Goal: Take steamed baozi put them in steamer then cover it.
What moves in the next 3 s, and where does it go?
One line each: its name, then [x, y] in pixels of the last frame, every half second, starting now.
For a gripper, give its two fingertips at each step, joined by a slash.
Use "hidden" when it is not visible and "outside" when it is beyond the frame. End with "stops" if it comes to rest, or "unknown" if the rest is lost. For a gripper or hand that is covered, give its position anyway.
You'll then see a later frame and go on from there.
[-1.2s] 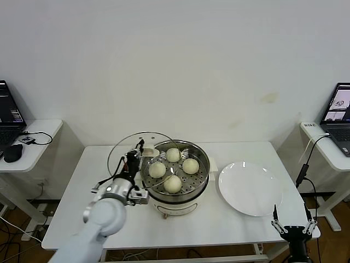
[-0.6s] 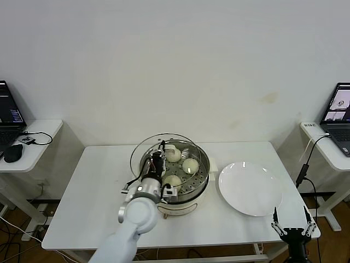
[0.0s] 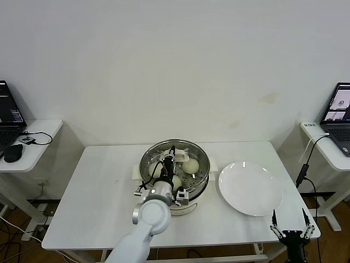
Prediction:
robot's left gripper: [174, 146]/[174, 147] [174, 148]/[174, 149] [173, 146]/[174, 153] [156, 151]/[165, 168] [116, 179]/[140, 189] [86, 199]/[111, 199] [85, 209]/[110, 208]
robot's right gripper: [302, 209]/[275, 209] [301, 210]/[274, 211] [298, 211]/[271, 212] [296, 212]/[269, 213] [286, 211]/[261, 213] [263, 213]/[240, 217] [250, 218]/[227, 222]

